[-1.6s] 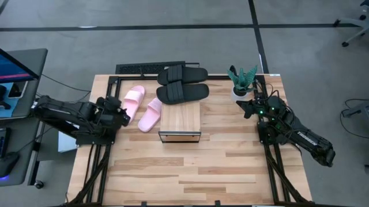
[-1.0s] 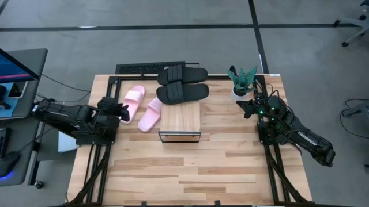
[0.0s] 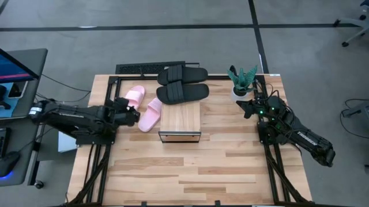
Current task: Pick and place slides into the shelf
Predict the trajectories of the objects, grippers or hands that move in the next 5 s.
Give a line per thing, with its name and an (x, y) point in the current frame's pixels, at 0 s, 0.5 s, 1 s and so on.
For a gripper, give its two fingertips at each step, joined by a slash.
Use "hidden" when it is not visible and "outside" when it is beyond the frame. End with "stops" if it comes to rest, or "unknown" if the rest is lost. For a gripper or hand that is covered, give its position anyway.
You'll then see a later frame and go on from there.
pink slide sandal: (132, 105) (132, 105) (132, 105) (132, 105) (132, 105) (132, 104) (132, 103) (132, 101) (133, 99) (132, 97) (128, 91)
robot's left gripper: (128, 104)/(133, 106) (126, 103)/(132, 103) (119, 102)/(125, 102) (121, 101)/(126, 102) (121, 101)/(127, 102) (123, 100)/(129, 100) (124, 98)/(124, 98) (123, 100)/(123, 100) (127, 95)/(127, 95) (124, 93)/(124, 93) (119, 86)/(119, 86)

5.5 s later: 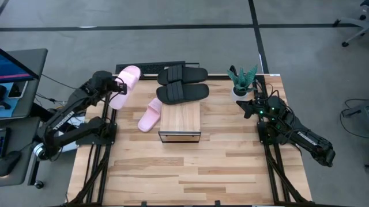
pink slide sandal: (125, 87) (126, 85) (127, 87) (134, 88) (141, 90) (154, 95) (164, 100) (172, 104) (179, 108) (181, 110) (183, 111)
robot's left gripper: (116, 82)/(116, 82) (116, 80)/(116, 80) (118, 82)/(118, 82) (125, 82)/(125, 82) (132, 83)/(132, 83) (149, 88)/(149, 88) (161, 90)/(161, 90) (170, 94)/(170, 94) (177, 98)/(177, 98) (178, 99)/(178, 99) (180, 101)/(180, 101)

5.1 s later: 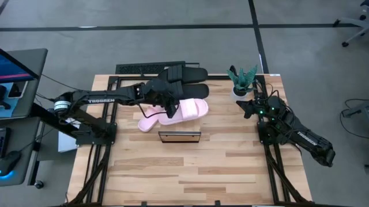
robot's left gripper: (180, 101)/(180, 101) (181, 98)/(181, 98) (186, 100)/(186, 100) (186, 99)/(187, 101) (183, 99)/(185, 103) (178, 95)/(180, 99) (171, 98)/(173, 103) (146, 103)/(149, 107) (136, 100)/(140, 104) (135, 103)/(138, 107) (137, 109)/(139, 113)

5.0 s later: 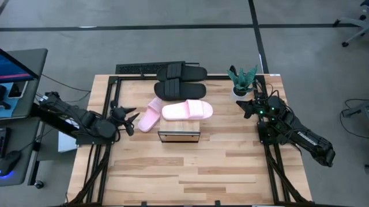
robot's left gripper: (137, 109)/(139, 113) (137, 109)/(140, 113) (143, 109)/(146, 112) (146, 108)/(149, 112) (149, 106)/(151, 110) (152, 105)/(153, 109) (153, 107)/(155, 111) (154, 105)/(155, 109) (154, 108)/(154, 108) (151, 109)/(151, 109) (145, 109)/(145, 109)

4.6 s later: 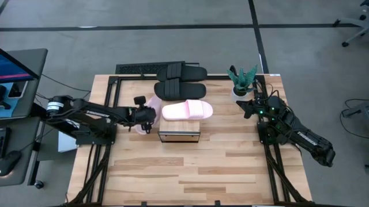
pink slide sandal: (149, 115) (149, 117) (147, 121) (145, 125) (141, 122) (137, 118) (133, 115) (135, 122) (140, 120) (151, 109) (162, 107)
robot's left gripper: (150, 110)/(150, 110) (146, 109)/(146, 109) (144, 114)/(144, 114) (142, 116)/(142, 116) (132, 115)/(132, 115) (132, 109)/(132, 109) (129, 101)/(129, 101) (131, 109)/(131, 109) (139, 109)/(139, 109) (148, 92)/(148, 92) (168, 90)/(168, 90)

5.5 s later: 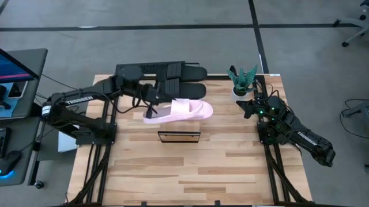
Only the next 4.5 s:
pink slide sandal: (174, 113) (180, 120) (184, 123) (185, 124) (186, 124) (189, 126) (186, 126) (185, 124) (185, 125) (184, 128)
robot's left gripper: (175, 100)/(175, 100) (183, 109)/(183, 109) (187, 113)/(187, 113) (189, 112)/(189, 112) (189, 113)/(189, 113) (192, 115)/(192, 115) (190, 116)/(190, 116) (189, 113)/(189, 113) (187, 115)/(187, 115) (188, 118)/(187, 120)

